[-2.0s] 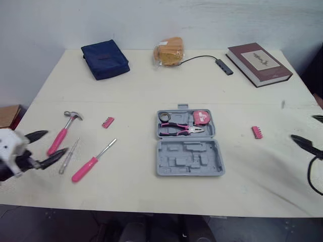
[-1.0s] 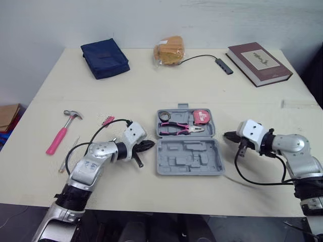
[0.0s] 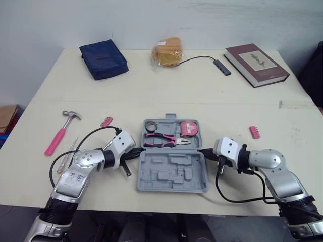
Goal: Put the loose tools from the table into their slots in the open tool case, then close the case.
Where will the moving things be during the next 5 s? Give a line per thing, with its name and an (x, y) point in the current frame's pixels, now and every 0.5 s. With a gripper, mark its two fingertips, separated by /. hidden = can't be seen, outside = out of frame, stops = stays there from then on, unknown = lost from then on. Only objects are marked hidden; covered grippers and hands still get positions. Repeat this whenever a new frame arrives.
clear tester screwdriver: (69, 157) (69, 157) (69, 157) (69, 157) (69, 157) (68, 157) (74, 155) (111, 143) (146, 146) (166, 159) (167, 156)
left gripper: (145, 149)/(145, 151) (133, 151)/(133, 153) (51, 139)/(59, 148) (12, 137)/(27, 148) (31, 147)/(51, 154) (49, 156)/(70, 158) (66, 156)/(76, 157) (104, 144)/(109, 148) (141, 146)/(142, 150) (162, 159)/(163, 163) (163, 158)/(164, 162)
right gripper: (198, 150)/(198, 151) (214, 152)/(214, 153) (274, 139)/(263, 152) (285, 126)/(269, 148) (243, 117)/(233, 145) (209, 113)/(203, 145) (207, 123)/(202, 153) (210, 126)/(205, 157) (212, 133)/(208, 164) (214, 141)/(210, 171) (215, 144)/(211, 173)

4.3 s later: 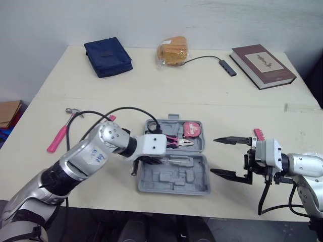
clear tester screwdriver: (166, 160) (167, 158) (168, 155) (168, 153) (168, 154) (168, 154) (165, 154) stops
left gripper: (161, 159)/(163, 163) (163, 158)/(164, 162) (164, 157)/(165, 162) (172, 145)/(173, 153) (178, 147)/(177, 151) (175, 152)/(173, 155) (171, 152)/(169, 155) (121, 137)/(127, 148) (73, 121)/(87, 139) outside (11, 142)/(14, 153)
right gripper: (213, 140)/(210, 170) (214, 143)/(211, 172) (216, 146)/(212, 175) (215, 148)/(212, 178) (216, 148)/(211, 178) (216, 147)/(211, 177) (216, 147)/(211, 176) (252, 139)/(242, 166) (302, 139)/(287, 162) (315, 144)/(299, 164) (288, 134)/(269, 155)

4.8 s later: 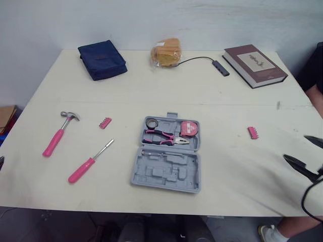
pink-handled hammer: (63, 133) (63, 133) (63, 133) (72, 121) (137, 140) (166, 161) (170, 163) (168, 163) (168, 163) (168, 163) (170, 166)
left gripper: (0, 144)/(4, 157) (26, 139)/(29, 148) (53, 135)/(55, 139) (70, 122)/(76, 126) (133, 138)/(135, 147) (162, 157)/(163, 166) (166, 159)/(166, 167) (167, 158)/(167, 167) (174, 159)/(171, 162) (173, 161)/(170, 164) (173, 163)/(172, 166)
right gripper: (304, 136)/(283, 155) (264, 131)/(249, 156) (223, 126)/(215, 156) (215, 130)/(208, 160) (236, 142)/(230, 172) (234, 147)/(229, 177) (229, 146)/(223, 177) (226, 144)/(218, 173) (223, 140)/(214, 169) stops

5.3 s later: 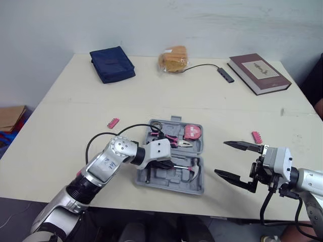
pink bit holder: (108, 122) (108, 122) (108, 122) (108, 122) (108, 122) (108, 122) (108, 122) (115, 130) (127, 143) (139, 156) (144, 164)
left gripper: (175, 164)/(173, 167) (172, 157)/(171, 161) (81, 125)/(94, 145) (23, 141)/(45, 155) (35, 132)/(57, 143) (78, 118)/(95, 128) (95, 117)/(111, 126) (108, 125)/(119, 134) (123, 137)/(128, 148) (139, 149)/(138, 161) (142, 158)/(141, 169)
right gripper: (223, 142)/(214, 170) (244, 143)/(234, 169) (307, 144)/(289, 166) (318, 146)/(303, 166) (295, 136)/(279, 157) (248, 123)/(233, 148) (225, 117)/(211, 145) (223, 123)/(210, 151) (225, 133)/(215, 162) (226, 144)/(219, 173) (223, 146)/(216, 175)

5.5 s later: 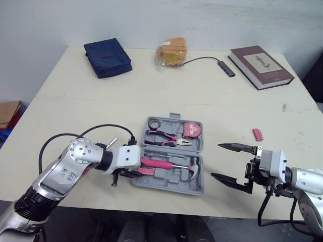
left gripper: (143, 165)/(142, 175) (149, 162)/(149, 174) (150, 152)/(150, 168) (149, 157)/(148, 166) (150, 163)/(149, 166) (116, 144)/(123, 154) (89, 125)/(104, 143) (111, 124)/(121, 145) (132, 123)/(139, 148) (143, 125)/(148, 152) (146, 130)/(151, 158)
right gripper: (218, 145)/(211, 174) (218, 144)/(211, 173) (218, 147)/(210, 176) (218, 149)/(210, 177) (219, 148)/(211, 175) (272, 150)/(252, 168) (317, 151)/(287, 158) (301, 145)/(274, 150) (284, 139)/(260, 142) (271, 135)/(251, 137) (260, 131)/(246, 133)

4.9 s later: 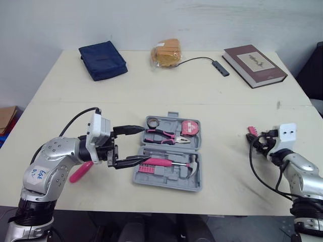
pink bit holder: (253, 133) (250, 125) (221, 142) (185, 166) (176, 171) (173, 171) stops
left gripper: (145, 129)/(151, 157) (147, 132)/(149, 162) (144, 141)/(145, 172) (140, 152)/(139, 183) (140, 153)/(140, 185) (142, 153)/(142, 184) (140, 153)/(141, 184) (134, 156)/(136, 185) (108, 153)/(115, 178) (56, 143)/(73, 160) (30, 147)/(53, 159)
right gripper: (262, 133)/(246, 135) (255, 125)/(245, 128) (224, 140)/(218, 147) (187, 162)/(185, 171) (177, 165)/(176, 178) (174, 163)/(172, 180) (173, 164)/(172, 177) (175, 169)/(174, 172) (193, 161)/(191, 168) (238, 140)/(233, 157) (283, 139)/(266, 155)

